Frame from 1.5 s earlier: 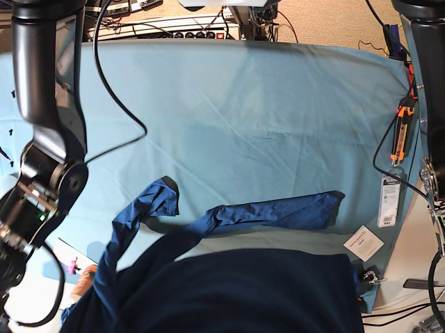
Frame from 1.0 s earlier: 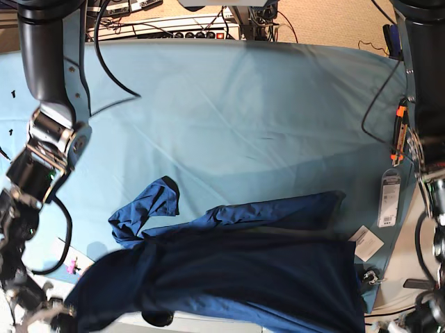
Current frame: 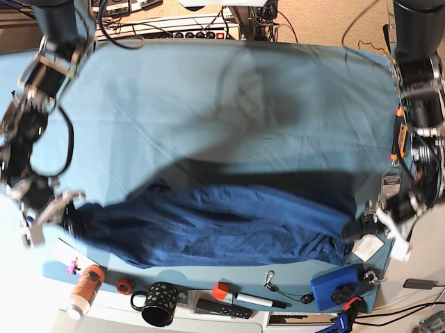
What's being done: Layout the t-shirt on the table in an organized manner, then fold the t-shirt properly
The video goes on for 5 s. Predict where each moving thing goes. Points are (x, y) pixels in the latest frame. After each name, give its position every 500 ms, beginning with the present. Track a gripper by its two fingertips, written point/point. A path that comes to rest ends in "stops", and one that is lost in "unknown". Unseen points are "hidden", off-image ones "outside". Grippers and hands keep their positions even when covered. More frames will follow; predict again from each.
blue long-sleeved t-shirt: (224, 226) (221, 210) (218, 194) (218, 193) stops
robot's left gripper: (348, 242)/(347, 242) (364, 206)/(364, 206) (359, 164)/(358, 164) (350, 160)/(349, 160) (349, 161)/(346, 162) (338, 162)/(329, 161) (330, 185)/(315, 175) (235, 98)/(227, 81) (193, 74)/(186, 55) (202, 117)/(190, 98) (176, 94)/(168, 74)
robot's right gripper: (87, 224)/(86, 224) (74, 168)/(73, 168) (79, 143)/(78, 143) (78, 142)/(77, 142) (78, 141)/(77, 141) (78, 148)/(66, 149) (74, 146)/(62, 147) (74, 147)/(62, 148) (65, 137)/(52, 138) (67, 123)/(54, 125) (69, 123)/(56, 124)

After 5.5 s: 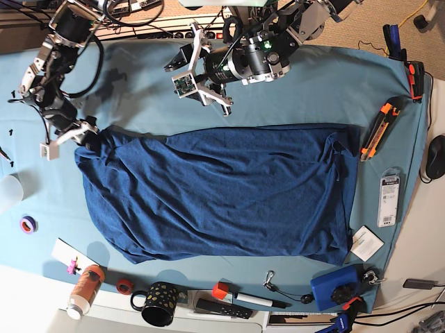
blue long-sleeved t-shirt: (219, 191) (219, 191) (221, 193) (243, 202) (250, 206) stops
robot's left gripper: (177, 93)/(168, 73) (177, 93)/(168, 73) (175, 85)/(166, 65) (156, 96)/(147, 76) (179, 123)/(165, 106) (172, 160)/(160, 145) (190, 191)/(177, 178) (177, 183)/(164, 169) (180, 195)/(168, 181) (174, 200)/(161, 183) (174, 197)/(160, 181)
robot's right gripper: (103, 142)/(93, 139) (109, 143)/(99, 141) (105, 161)/(104, 161) (101, 219)/(100, 219) (138, 256)/(136, 257) (136, 269)/(133, 269) (136, 269)/(133, 269) (136, 269)/(134, 269) (136, 269)/(134, 270) (153, 273)/(151, 273) (149, 279)/(147, 279)

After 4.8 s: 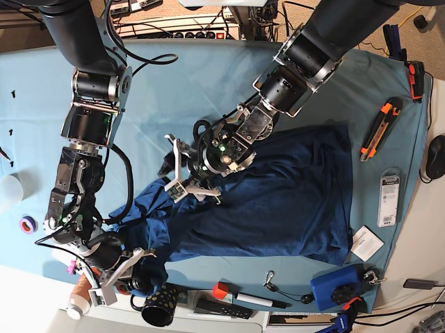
blue long-sleeved t-shirt: (251, 207) (251, 207) (251, 207) (251, 207) (251, 207) (251, 207) (249, 206) (246, 205) (242, 203) (236, 200) (235, 200)
robot's left gripper: (174, 195)/(161, 178) (169, 203)/(155, 187) (186, 197)/(172, 183) (161, 182)/(152, 163) (163, 193)/(157, 180) (161, 186)/(161, 184) (153, 173)/(152, 172) (126, 127)/(125, 127) (124, 72)/(124, 71) (124, 35)/(124, 34) (139, 35)/(139, 34)
robot's right gripper: (149, 277)/(147, 278) (149, 279)/(147, 279) (149, 279)/(147, 279) (149, 279)/(147, 279) (149, 278)/(147, 279) (149, 278)/(147, 279) (149, 278)/(147, 279) (147, 278)/(145, 278) (144, 276)/(141, 276) (119, 273)/(117, 273) (117, 262)/(115, 263)

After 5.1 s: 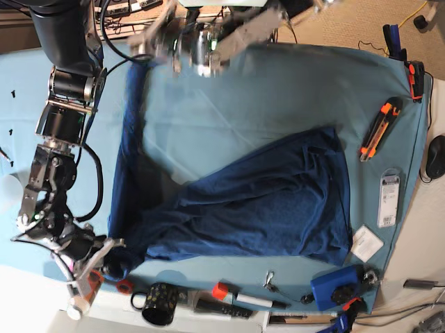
blue long-sleeved t-shirt: (235, 200) (237, 199) (238, 198) (241, 198) (242, 198) (241, 198) (240, 198) (233, 195) (224, 189) (215, 183) (213, 179)
robot's left gripper: (146, 27)/(146, 26) (191, 46)/(191, 45) (195, 74)/(194, 73) (238, 121)/(237, 120) (256, 122)/(255, 121) (289, 115)/(288, 114) (329, 112)/(328, 111) (330, 92)/(329, 91) (329, 83)/(329, 82) stops
robot's right gripper: (118, 262)/(116, 262) (123, 254)/(120, 254) (126, 249)/(123, 249) (127, 243)/(125, 244) (130, 236)/(128, 237) (142, 194)/(140, 195) (147, 166)/(145, 167) (139, 148)/(138, 148) (93, 156)/(92, 155) (65, 153)/(64, 153) (71, 132)/(69, 131)

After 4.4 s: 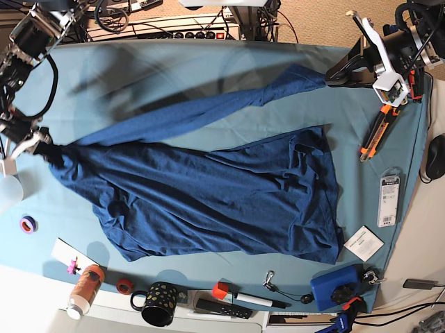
blue long-sleeved t-shirt: (216, 184) (214, 179) (211, 175) (210, 171) (209, 171) (209, 171) (209, 170) (212, 167) (213, 163) (213, 161) (212, 159)
robot's left gripper: (329, 83)/(328, 82) (329, 83)/(328, 82) (327, 61)/(327, 60) (345, 73)/(325, 52) (367, 133)/(346, 118) (314, 152)/(296, 140) (300, 141)/(299, 141) (340, 144)/(339, 144) (361, 129)/(360, 129) (366, 125)/(366, 124) (374, 125)/(358, 119)
robot's right gripper: (64, 157)/(62, 157) (71, 132)/(69, 131) (71, 131)/(69, 131) (71, 131)/(69, 131) (71, 132)/(70, 131) (71, 132)/(70, 132) (71, 132)/(70, 132) (71, 134)/(70, 134) (73, 133)/(72, 133) (76, 120)/(75, 120) (78, 117)/(75, 116)

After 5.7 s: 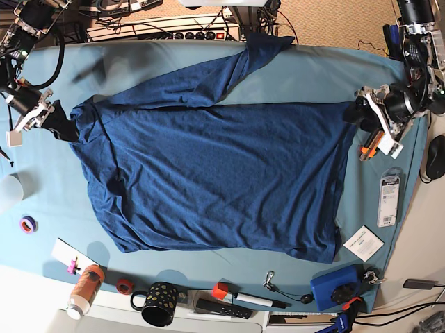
robot's left gripper: (363, 130)/(347, 123) (331, 114)/(321, 105) (307, 80)/(299, 73) (307, 80)/(299, 73) (307, 80)/(299, 73) (307, 80)/(299, 73) (307, 80)/(299, 73) (307, 80)/(299, 73) (312, 83)/(303, 75) stops
robot's right gripper: (80, 132)/(75, 132) (78, 144)/(73, 144) (88, 126)/(83, 127) (130, 97)/(126, 96) (88, 85)/(85, 82) (99, 96)/(95, 93) (122, 90)/(117, 87) (127, 88)/(122, 84) (122, 107)/(113, 107) (129, 64)/(117, 62) (114, 77)/(103, 72)

